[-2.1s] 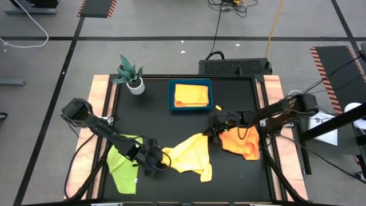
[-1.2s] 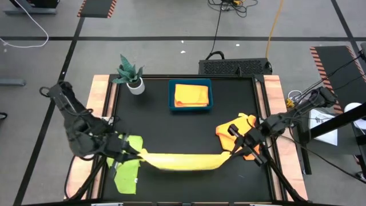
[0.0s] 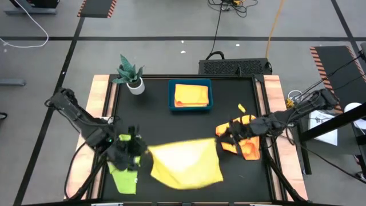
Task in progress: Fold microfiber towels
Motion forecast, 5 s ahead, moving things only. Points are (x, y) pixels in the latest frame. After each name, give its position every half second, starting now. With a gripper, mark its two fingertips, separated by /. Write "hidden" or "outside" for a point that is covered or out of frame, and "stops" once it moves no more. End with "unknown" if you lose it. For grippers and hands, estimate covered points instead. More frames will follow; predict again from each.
yellow microfiber towel: (186, 163) (184, 122) (182, 128) (183, 155) (187, 160) (191, 146) stops
left gripper: (149, 148)/(149, 150) (152, 112)/(152, 114) (148, 130)/(148, 133) (146, 143)/(146, 145) (151, 142)/(150, 145) (160, 133)/(159, 138) (167, 132)/(165, 138) (170, 131)/(167, 138) (169, 131)/(167, 137) (170, 130)/(168, 136) (171, 131)/(169, 134)
right gripper: (216, 138)/(216, 141) (214, 109)/(214, 112) (218, 129)/(218, 132) (219, 136)/(219, 138) (219, 132)/(219, 133) (218, 122)/(218, 123) (218, 122)/(218, 124) (218, 123)/(218, 124) stops

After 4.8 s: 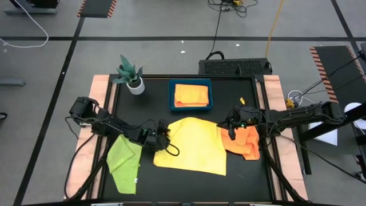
left gripper: (170, 130)/(169, 134) (171, 132)/(170, 134) (168, 132)/(168, 134) (166, 133)/(166, 135) (166, 134)/(165, 136) (166, 134)/(165, 136) (166, 137)/(166, 138) stops
right gripper: (217, 125)/(217, 126) (217, 127)/(218, 129) (221, 132)/(221, 135) (223, 133)/(222, 140) (217, 130)/(218, 134) (222, 127)/(223, 130) (222, 125)/(223, 127) stops

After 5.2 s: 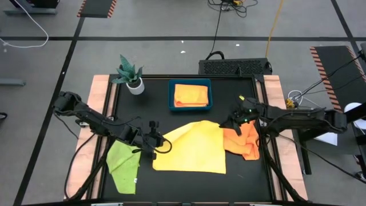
yellow microfiber towel: (192, 149) (190, 153) (189, 157) (189, 157) stops
left gripper: (166, 139)/(166, 141) (164, 145)/(163, 147) (159, 154)/(158, 156) (156, 156)/(155, 157) (154, 158)/(154, 160) (156, 167)/(154, 172) (166, 149)/(165, 153) (179, 145)/(179, 151) (191, 141)/(193, 150) (202, 138)/(203, 149) (210, 138)/(210, 148)
right gripper: (219, 126)/(220, 128) (220, 142)/(222, 144) (223, 155)/(224, 157) (223, 161)/(224, 163) (222, 167)/(224, 171) (218, 162)/(221, 167) (213, 148)/(214, 153) (216, 148)/(218, 151) (218, 147)/(221, 150) (218, 146)/(222, 149) (216, 146)/(219, 148)

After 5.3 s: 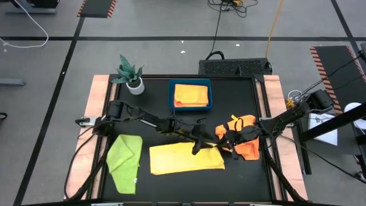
yellow microfiber towel: (186, 157) (186, 157) (186, 157) (185, 153) (188, 146) (189, 142) (197, 144) (195, 146) (191, 148) (186, 150) (186, 152)
left gripper: (214, 138)/(213, 148) (213, 141)/(213, 148) (212, 143)/(211, 145) (211, 137)/(210, 139) (212, 129)/(211, 131) (210, 126)/(210, 127) (197, 134)/(196, 136) (189, 134)/(189, 136) (183, 131)/(183, 133) (177, 128)/(177, 130) (177, 132)/(177, 134)
right gripper: (215, 145)/(217, 147) (214, 145)/(216, 147) (215, 144)/(217, 147) (219, 141)/(218, 149) (222, 132)/(219, 139) (226, 131)/(220, 134) (220, 143)/(219, 145) (213, 141)/(214, 143) (206, 134)/(208, 136) (200, 127)/(201, 129) (199, 136)/(199, 138)

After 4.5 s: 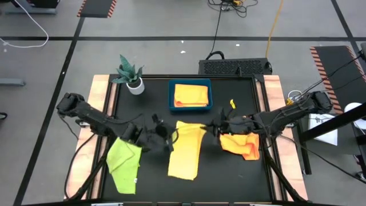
yellow microfiber towel: (186, 150) (186, 152) (186, 154) (186, 153) (185, 150) (185, 153) (184, 157) stops
left gripper: (177, 128)/(177, 130) (177, 132)/(177, 134) (177, 137)/(177, 139) (179, 134)/(178, 136) (181, 125)/(180, 128) (178, 135)/(177, 137) (171, 157)/(171, 159) (170, 158)/(169, 164) (170, 152)/(168, 162) (176, 138)/(172, 148) (177, 132)/(176, 141)
right gripper: (200, 127)/(201, 129) (199, 136)/(199, 138) (198, 144)/(196, 148) (199, 144)/(195, 148) (201, 137)/(197, 140) (198, 146)/(194, 150) (194, 161)/(191, 165) (192, 161)/(192, 167) (190, 155)/(192, 165) (188, 141)/(189, 151) (191, 140)/(191, 149)

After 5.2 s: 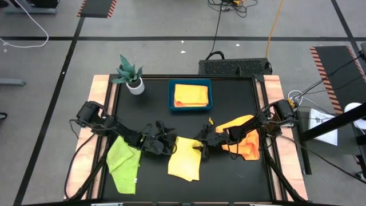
yellow microfiber towel: (185, 158) (185, 158) (185, 158) (185, 158) (185, 158) (185, 158) (186, 157) (187, 154) (189, 150) (193, 138) (192, 136)
left gripper: (176, 129)/(176, 139) (179, 134)/(181, 142) (183, 136)/(186, 143) (188, 138)/(192, 144) (188, 137)/(193, 143) (199, 139)/(198, 146) (200, 138)/(198, 144) (199, 136)/(197, 140) (198, 134)/(197, 136) (197, 129)/(197, 132) (193, 126)/(192, 129)
right gripper: (193, 139)/(193, 148) (196, 136)/(194, 144) (198, 137)/(198, 145) (201, 139)/(201, 145) (202, 139)/(201, 145) (201, 137)/(201, 144) (203, 135)/(203, 142) (204, 134)/(205, 140) (205, 132)/(207, 139) (205, 128)/(207, 140) (205, 130)/(205, 141)

